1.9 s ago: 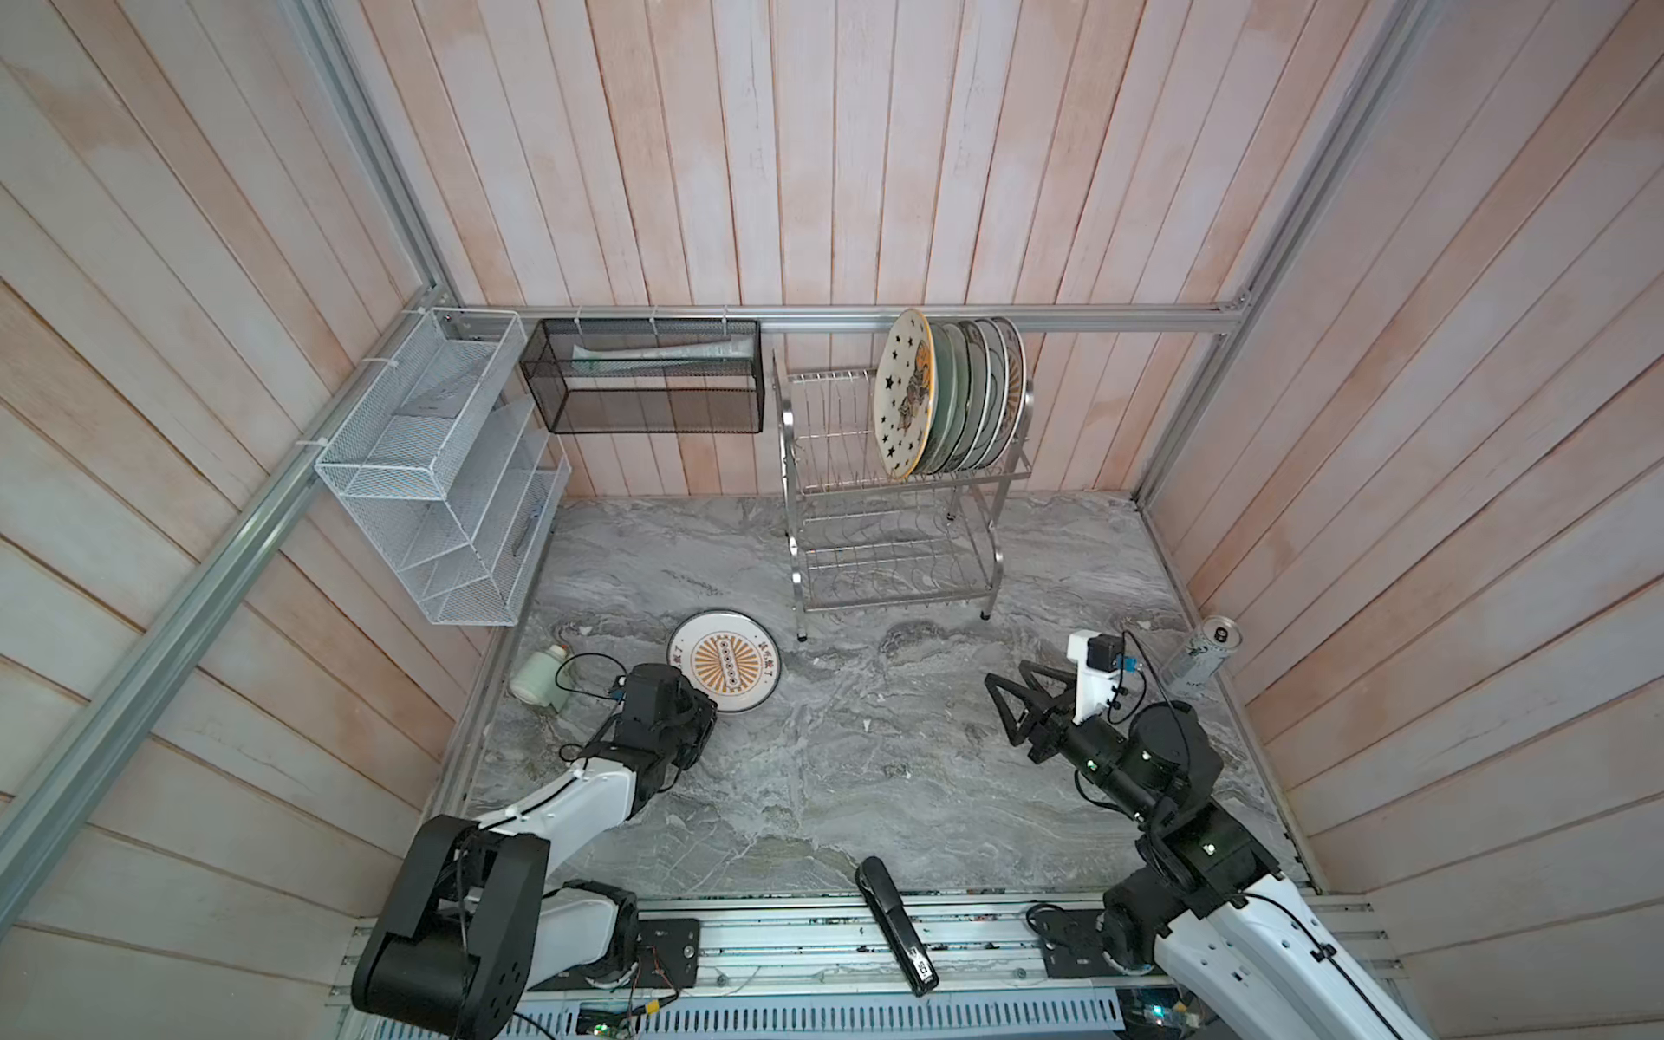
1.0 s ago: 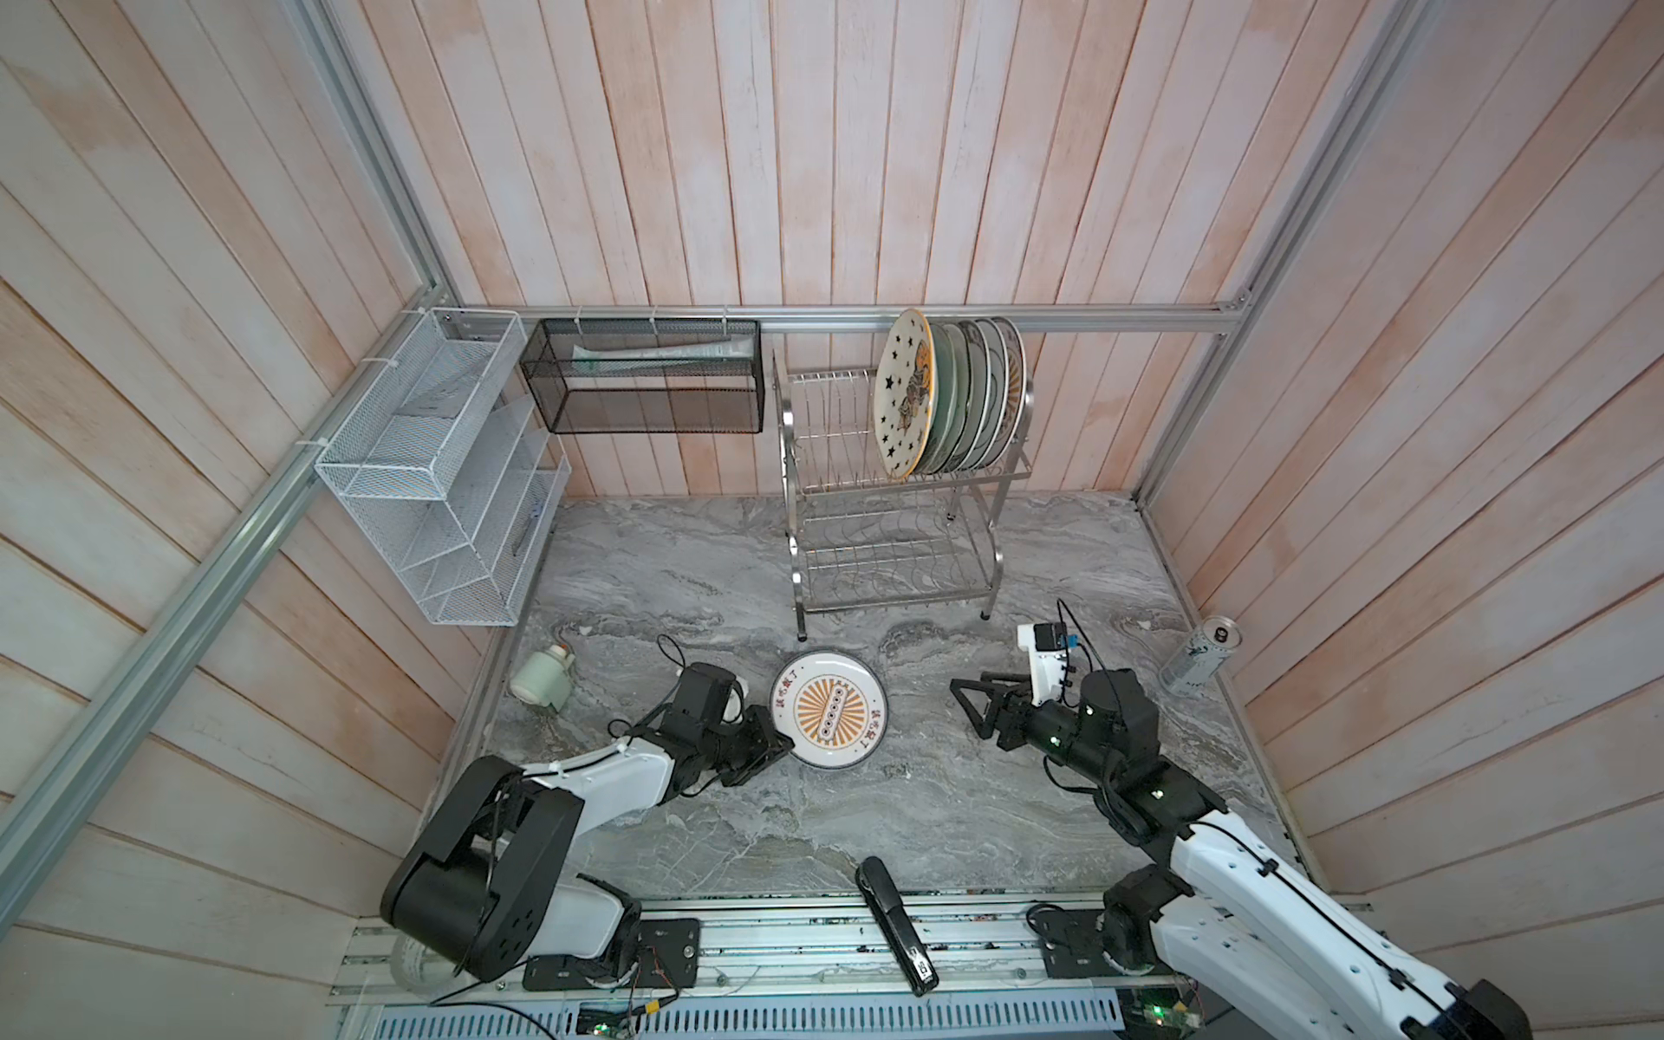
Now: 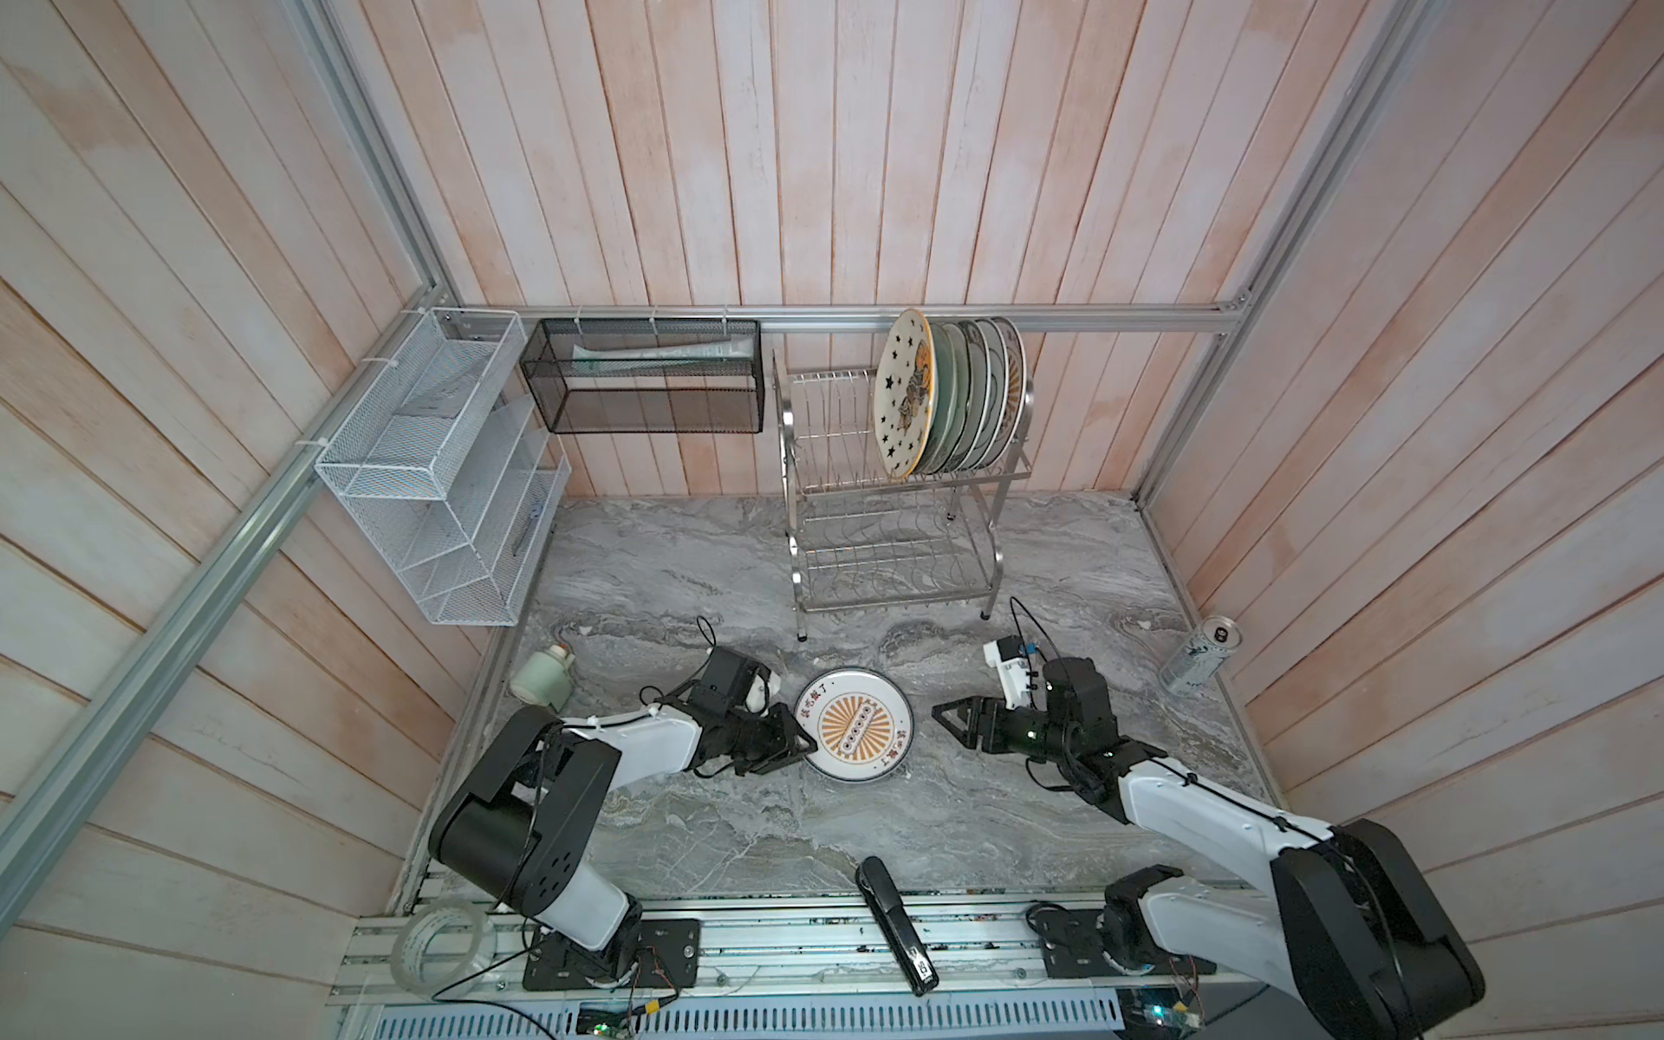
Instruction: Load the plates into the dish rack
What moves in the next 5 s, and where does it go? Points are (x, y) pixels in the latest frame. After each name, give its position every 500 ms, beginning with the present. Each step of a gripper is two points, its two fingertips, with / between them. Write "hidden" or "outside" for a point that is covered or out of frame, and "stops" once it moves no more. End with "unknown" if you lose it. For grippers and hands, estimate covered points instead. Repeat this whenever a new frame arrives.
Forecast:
white plate with orange sunburst pattern: (853, 723) (853, 717) (853, 711) (848, 704) (854, 686) (869, 675) (876, 664) (874, 659) (888, 631) (938, 542) (921, 438)
robot's left gripper: (803, 755)/(815, 748) (797, 734)/(810, 726) (809, 719)/(810, 718) (797, 704)/(797, 704) (803, 685)/(803, 685) (815, 674)/(815, 674) (819, 664)/(819, 664) (816, 662)/(819, 661) (804, 652)/(819, 648) (793, 650)/(808, 647) (789, 653)/(805, 651)
robot's right gripper: (934, 709)/(955, 709) (930, 713)/(949, 714) (931, 715)/(950, 717) (928, 709)/(946, 713) (910, 697)/(926, 701) (902, 675)/(911, 679) (895, 667)/(898, 669) (894, 663)/(895, 665) (903, 635)/(905, 635) (959, 558)/(962, 557) (941, 457)/(946, 457)

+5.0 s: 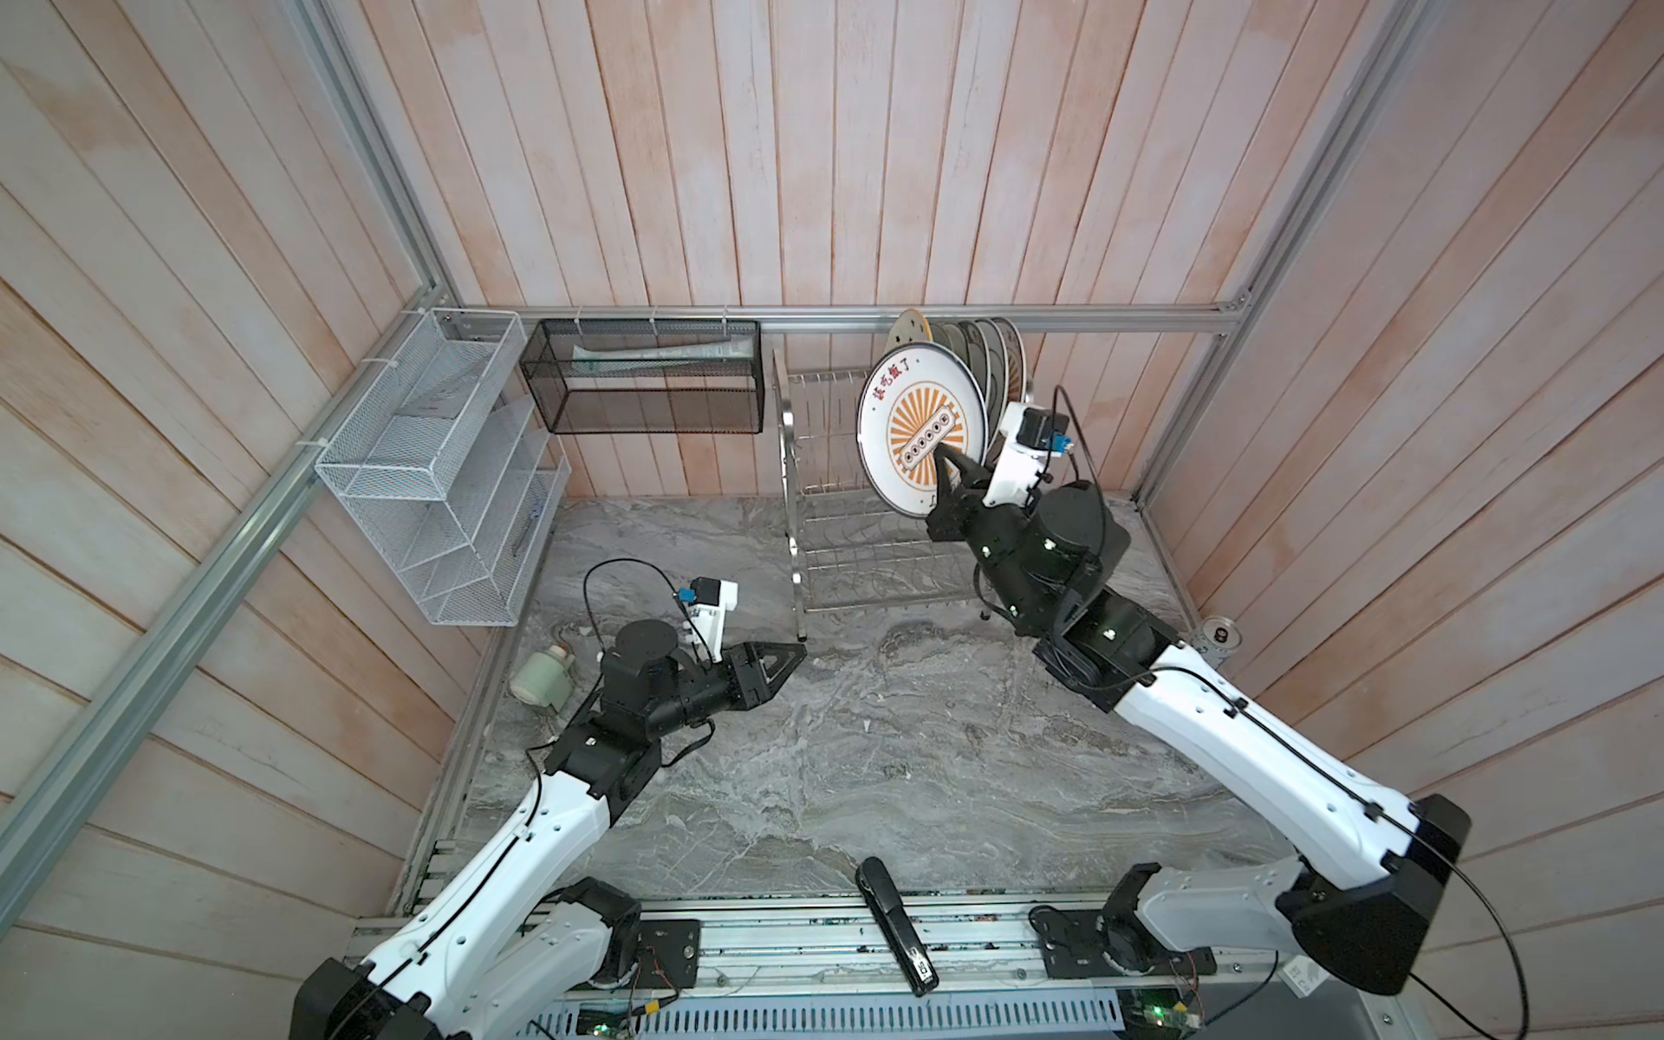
white plate with orange sunburst pattern: (920, 432) (879, 361) (871, 385) (871, 389) (870, 398) (868, 408) stops
robot's right gripper: (939, 449)/(945, 449) (890, 379)/(896, 379) (879, 390)/(884, 390) (875, 393)/(881, 392) (868, 401)/(874, 401) (869, 404)/(874, 404) (867, 404)/(874, 404) (858, 405)/(873, 405) (841, 408)/(870, 406) (843, 391)/(876, 389) (849, 360)/(889, 356)

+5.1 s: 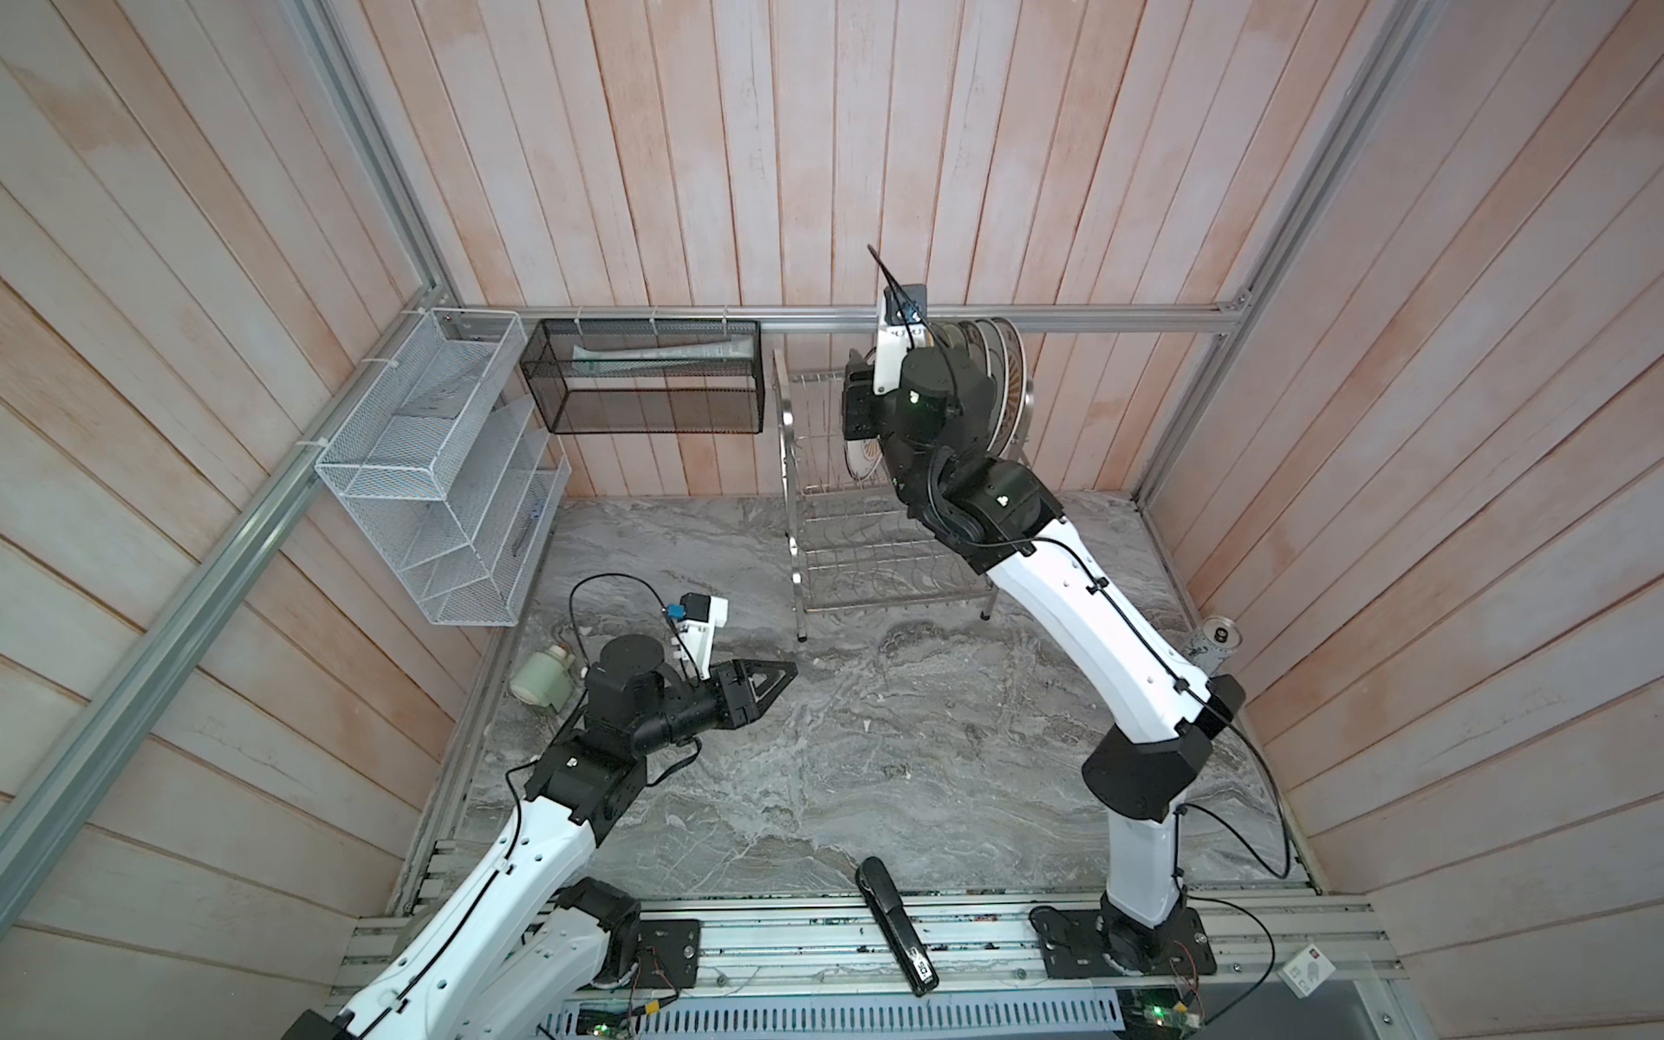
robot's left gripper: (779, 672)/(795, 670) (758, 630)/(780, 628) (735, 597)/(769, 594) (680, 591)/(742, 580) (588, 600)/(660, 576) (581, 629)/(648, 608) (572, 647)/(634, 626) (601, 636)/(662, 627) stops
robot's right gripper: (853, 357)/(893, 352) (938, 420)/(981, 415) (1049, 506)/(1087, 508) (1047, 548)/(1119, 560) (1076, 600)/(1145, 622) (1103, 607)/(1172, 633) (1099, 610)/(1168, 634) (1090, 623)/(1158, 644) (1083, 628)/(1151, 645) (1070, 632)/(1134, 642) (1076, 627)/(1138, 637)

